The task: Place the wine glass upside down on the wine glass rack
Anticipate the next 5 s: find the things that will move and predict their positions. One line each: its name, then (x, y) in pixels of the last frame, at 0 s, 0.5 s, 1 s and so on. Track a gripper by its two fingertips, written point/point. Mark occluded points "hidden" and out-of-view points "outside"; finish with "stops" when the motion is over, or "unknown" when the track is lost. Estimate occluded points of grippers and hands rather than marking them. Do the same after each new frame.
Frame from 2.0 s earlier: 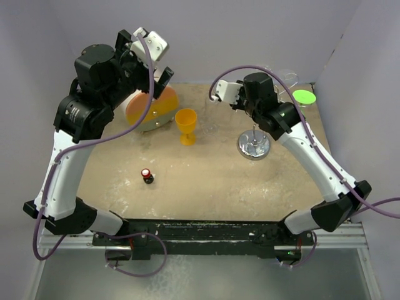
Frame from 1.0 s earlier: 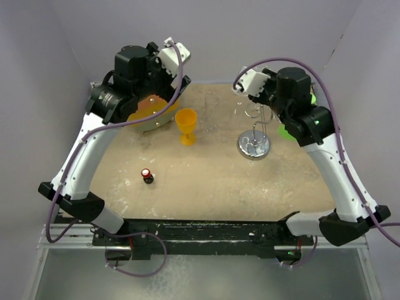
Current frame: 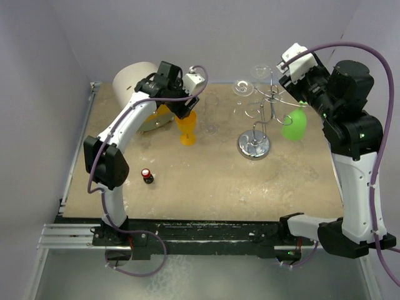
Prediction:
orange plastic wine glass: (186, 126) (186, 126) (186, 126) (183, 127) (177, 103) (183, 74) (190, 66) (193, 65) (194, 67) (195, 67) (199, 69)
robot's left gripper: (178, 104)/(189, 115) (178, 111)/(184, 119) (180, 115)/(182, 117) (179, 115)/(179, 115) (167, 91)/(167, 91) (164, 63)/(164, 63) (169, 55)/(169, 55) (172, 55)/(172, 55) (174, 57)/(174, 57) (176, 57)/(176, 57) (178, 59)/(178, 59)
robot's right gripper: (291, 76)/(304, 64) (286, 78)/(298, 66) (283, 79)/(295, 67) (277, 82)/(293, 66) (250, 98)/(268, 74) (231, 91)/(242, 72) (227, 74)/(236, 65) (226, 67)/(232, 62) (223, 65)/(227, 62) (223, 63)/(225, 62) (223, 64)/(223, 64)

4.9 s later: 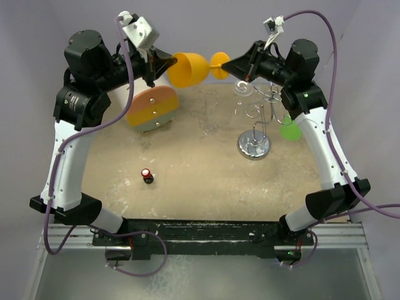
orange plastic wine glass: (196, 69) (208, 70) (225, 93) (245, 128) (255, 138) (255, 136) (254, 133) (250, 129) (246, 130) (243, 131) (240, 133)
robot's left gripper: (177, 58)/(177, 58) (171, 61)/(181, 74) (146, 56)/(167, 82) (140, 54)/(164, 80) (138, 53)/(163, 77) (139, 54)/(163, 78) (139, 54)/(163, 78) (140, 54)/(164, 78) stops
robot's right gripper: (223, 65)/(223, 65) (232, 59)/(232, 59) (256, 67)/(256, 67) (267, 98)/(267, 98) (275, 111)/(275, 111) (270, 107)/(270, 107) (267, 105)/(267, 105) (261, 100)/(261, 100) (256, 102)/(256, 102) (252, 103)/(252, 103) (248, 106)/(248, 106)

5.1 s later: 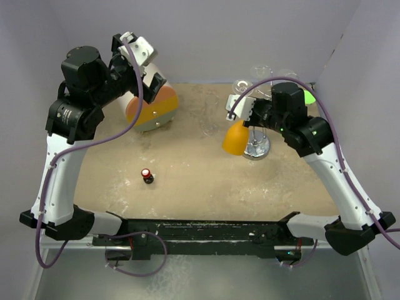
orange plastic wine glass: (240, 134) (243, 136) (246, 137) (248, 132) (248, 127) stops
clear champagne flute: (211, 113) (211, 113) (211, 113) (211, 113) (211, 113) (211, 113) (211, 113) (209, 115) (201, 107) (184, 80) (185, 70)
robot's left gripper: (143, 55)/(166, 79) (144, 56)/(167, 79) (147, 57)/(169, 79) (150, 58)/(171, 81) (163, 66)/(181, 87) (193, 76)/(206, 89) (204, 89)/(211, 96) (209, 99)/(210, 100) (200, 93)/(201, 94) (169, 62)/(170, 62) (175, 50)/(176, 51)
robot's right gripper: (248, 106)/(248, 106) (253, 109)/(253, 109) (258, 112)/(258, 112) (260, 116)/(263, 107) (267, 123)/(274, 106) (276, 118)/(287, 99) (282, 120)/(294, 103) (280, 122)/(292, 105) (278, 119)/(290, 103) (264, 96)/(277, 82) (241, 74)/(252, 65)

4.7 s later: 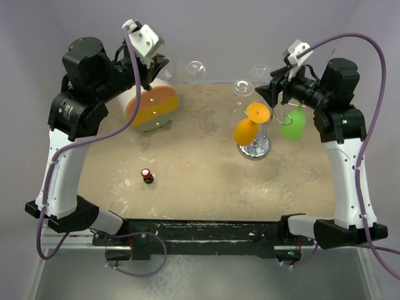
clear champagne flute: (179, 71) (187, 69) (196, 68) (202, 67) (204, 68) (213, 82) (228, 108) (249, 143) (279, 149) (274, 139) (269, 133)
robot's left gripper: (168, 58)/(168, 59) (178, 50)/(179, 51) (185, 51)/(185, 52) (187, 51)/(187, 52) (187, 51)/(188, 52) (171, 48)/(186, 69) (141, 38)/(166, 67) (145, 36)/(171, 64) (152, 51)/(176, 74) (154, 72)/(176, 92) (152, 73)/(174, 93)
robot's right gripper: (256, 87)/(270, 73) (236, 72)/(246, 65) (229, 69)/(235, 66) (229, 69)/(232, 68) (229, 71)/(229, 71) (248, 66)/(248, 66) (265, 78)/(265, 78) (280, 118)/(281, 118) (310, 131)/(310, 131) (312, 114)/(312, 114) (301, 103)/(301, 103)

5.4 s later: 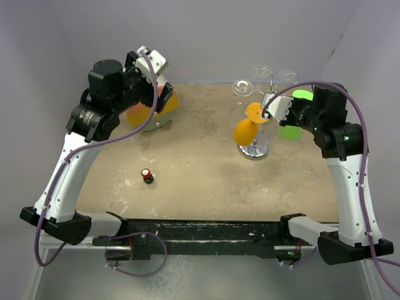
clear champagne flute: (268, 134) (268, 138) (270, 141) (274, 144) (272, 144) (269, 142) (269, 141) (269, 137) (275, 137) (278, 137) (278, 137)
robot's right gripper: (291, 104)/(292, 104) (288, 107)/(288, 107) (292, 111)/(292, 111) (295, 116)/(295, 116) (295, 119)/(295, 119) (293, 121)/(294, 119) (294, 120)/(295, 119) (296, 120)/(298, 117) (297, 122)/(300, 115) (300, 125)/(303, 116) (304, 129)/(310, 116)

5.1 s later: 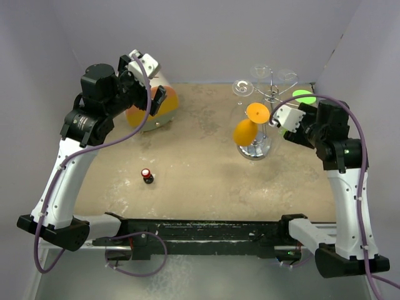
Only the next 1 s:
robot's left gripper: (144, 76)/(166, 95) (143, 76)/(165, 94) (123, 89)/(148, 98)
robot's right gripper: (306, 132)/(315, 114) (319, 124)/(344, 103) (313, 81)/(347, 73)

